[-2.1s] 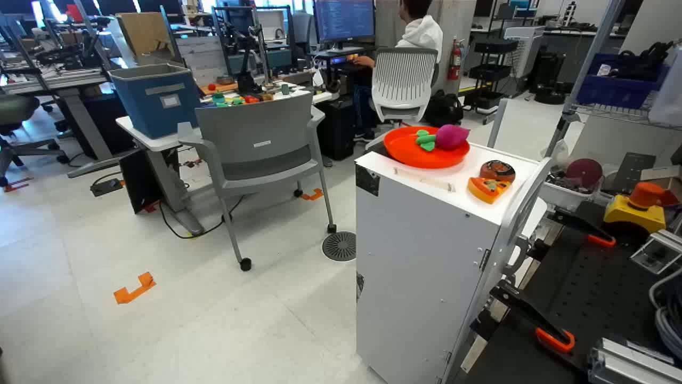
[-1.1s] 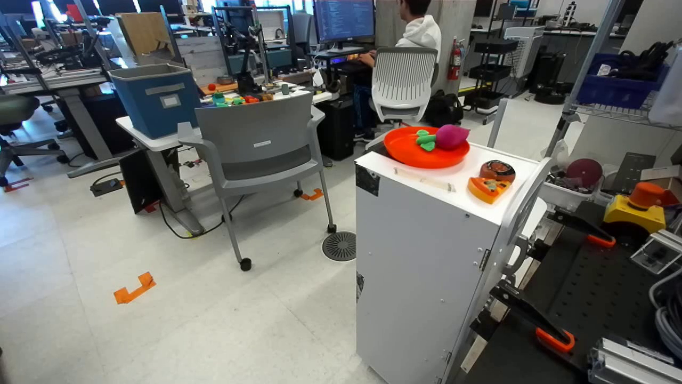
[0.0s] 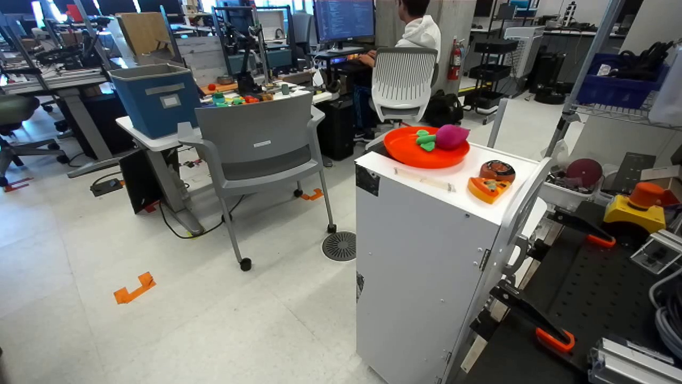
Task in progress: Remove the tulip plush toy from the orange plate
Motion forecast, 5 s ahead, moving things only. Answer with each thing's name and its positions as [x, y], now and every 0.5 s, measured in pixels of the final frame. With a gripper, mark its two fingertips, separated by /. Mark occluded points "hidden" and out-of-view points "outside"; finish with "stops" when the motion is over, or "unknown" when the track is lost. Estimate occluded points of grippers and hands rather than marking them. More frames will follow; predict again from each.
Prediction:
gripper: outside outside outside outside outside outside outside outside outside outside/[552, 3] [570, 2]/[528, 9]

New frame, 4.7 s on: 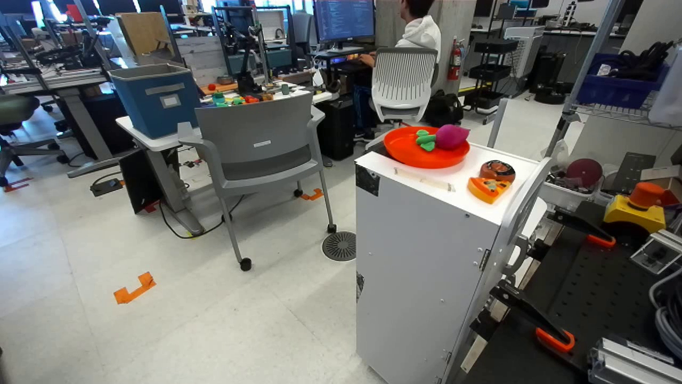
gripper: [585, 1]/[542, 8] [554, 6]/[512, 14] [521, 15]/[479, 21] [510, 21]/[471, 27] [508, 23]/[472, 32] [508, 24]/[472, 33] [509, 27]/[472, 37] [505, 42]/[469, 52] [495, 60]/[459, 71] [479, 67]/[444, 76] [467, 69]/[431, 76]

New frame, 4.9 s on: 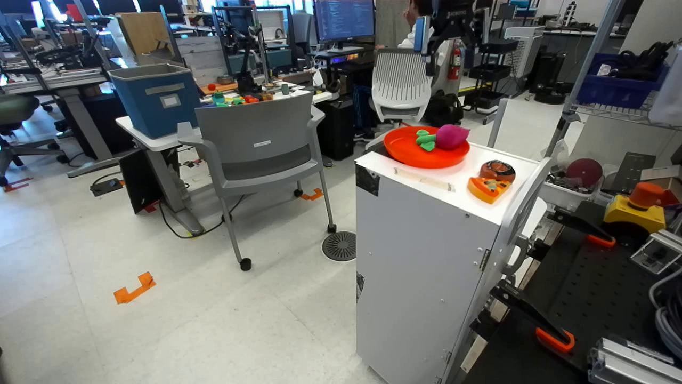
gripper: [467, 69]/[432, 76] [461, 70]/[425, 77] [456, 76]/[418, 83] [462, 89]/[424, 97] [465, 95]/[428, 103] [471, 99]/[434, 108] [475, 102]/[437, 110] [468, 98]/[431, 104] [469, 98]/[431, 104] [468, 98]/[431, 105] [463, 104]/[426, 111]

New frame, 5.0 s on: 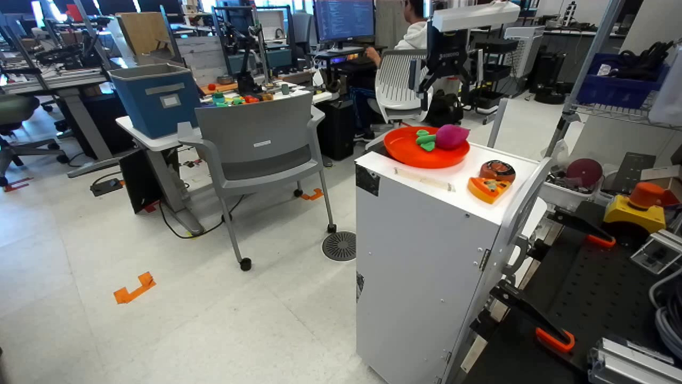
gripper: [463, 104]/[426, 111] [457, 110]/[421, 118] [446, 117]/[411, 125] [448, 118]/[413, 127] [447, 121]/[413, 130] [440, 128]/[420, 134] [430, 132]/[429, 132] [432, 132]/[428, 133] [441, 127]/[418, 133] [445, 126]/[410, 134] [446, 129]/[411, 137]

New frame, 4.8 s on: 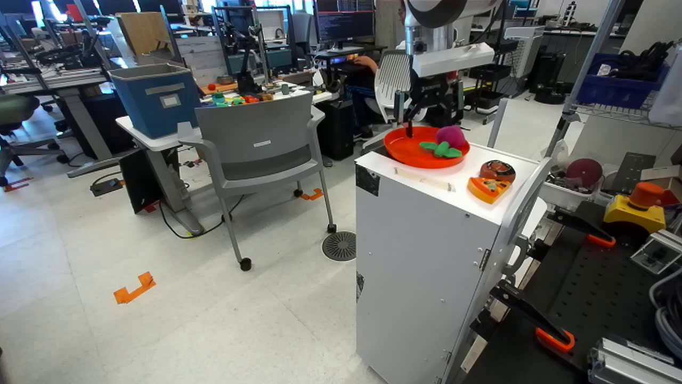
gripper: [446, 128]/[411, 137] [446, 129]/[412, 137] [448, 134]/[413, 142] [451, 135]/[415, 143] [454, 134]/[418, 142] [456, 136]/[419, 143] [452, 142]/[426, 147] [445, 145]/[434, 147] [454, 140]/[424, 145] [460, 131]/[421, 135] [464, 129]/[424, 134]

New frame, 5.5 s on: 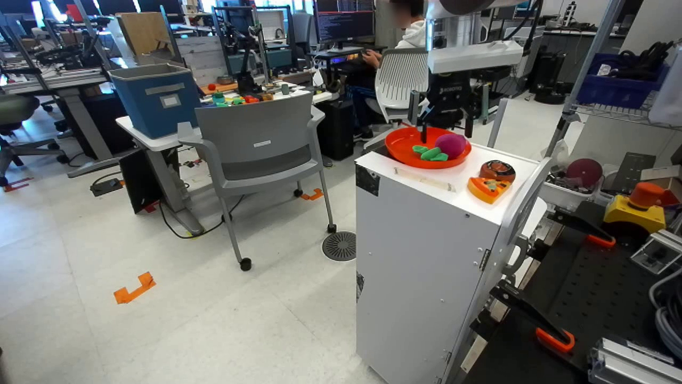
purple tulip plush toy with green leaves: [444, 148] [442, 150] [442, 148] [443, 144] [447, 134] [457, 118] [470, 114] [486, 120] [500, 126] [510, 123] [503, 114]
gripper: [466, 137]/[425, 142] [462, 146]/[431, 150] [451, 149]/[441, 150] [448, 147]/[442, 148] [454, 136]/[448, 136] [467, 121]/[461, 121] [478, 117]/[472, 116] [495, 124]/[488, 123] [509, 131]/[503, 130] [518, 124]/[512, 125] [506, 113]/[501, 113]

